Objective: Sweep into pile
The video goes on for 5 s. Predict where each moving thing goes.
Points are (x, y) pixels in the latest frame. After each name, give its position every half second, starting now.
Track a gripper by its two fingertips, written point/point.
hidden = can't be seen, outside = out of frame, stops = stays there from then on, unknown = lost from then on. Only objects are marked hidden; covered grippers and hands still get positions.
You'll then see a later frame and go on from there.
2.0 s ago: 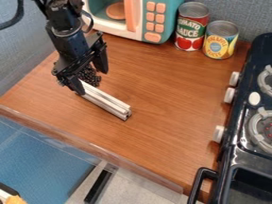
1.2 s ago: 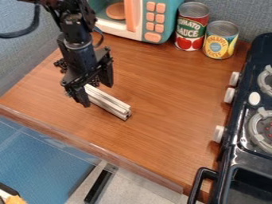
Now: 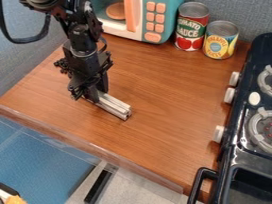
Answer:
silver aluminum bar: (100, 99) (102, 101) (95, 75) (88, 49) (67, 31) (62, 29) (63, 32) (63, 36) (64, 41) (65, 46) (69, 51)
black robot gripper: (95, 102)/(105, 93) (95, 103)/(103, 94) (90, 78)/(92, 70) (85, 53)/(81, 47) (68, 37)/(62, 31) (61, 35)/(56, 29) (61, 37)/(57, 30) (62, 41)/(58, 35) (63, 46)/(59, 39) (65, 51)/(60, 44) (68, 56)/(64, 50)

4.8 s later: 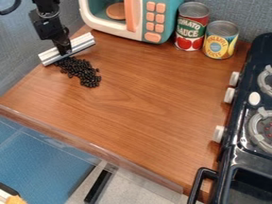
silver aluminum bar: (67, 49) (72, 54) (83, 61) (93, 69) (93, 66) (87, 62) (69, 57) (56, 47) (52, 49) (51, 55) (50, 59)
pile of black beans: (80, 72) (81, 72) (84, 76) (88, 81) (90, 82) stops
black robot gripper: (66, 54)/(62, 47) (72, 60)/(68, 53) (82, 67)/(78, 60) (92, 75)/(88, 68) (92, 73)/(88, 66) (86, 67)/(81, 61) (69, 62)/(64, 55) (56, 52)/(50, 46) (53, 54)/(47, 48) (53, 59)/(46, 53) (53, 63)/(46, 57)

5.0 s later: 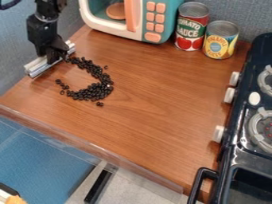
silver aluminum bar: (50, 59) (57, 58) (65, 57) (72, 59) (82, 63) (96, 68) (106, 70) (110, 67) (106, 55) (79, 55) (56, 61)
pile of black beans: (91, 83) (91, 83) (91, 83) (92, 83) (93, 84) (97, 87) (101, 90) (106, 92) (109, 94) stops
black robot gripper: (53, 63)/(46, 57) (60, 62)/(53, 56) (67, 61)/(60, 55) (74, 64)/(68, 58) (84, 69)/(78, 62) (97, 74)/(91, 68) (106, 76)/(101, 69) (110, 73)/(105, 66) (105, 61)/(101, 54) (79, 62)/(75, 55) (57, 68)/(52, 61)

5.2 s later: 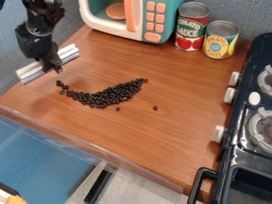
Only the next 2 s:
silver aluminum bar: (48, 64) (48, 72) (45, 76) (43, 80) (41, 83)
black robot gripper: (49, 71)/(44, 64) (49, 79)/(43, 71) (47, 82)/(41, 75) (45, 86)/(38, 79) (44, 88)/(37, 82)

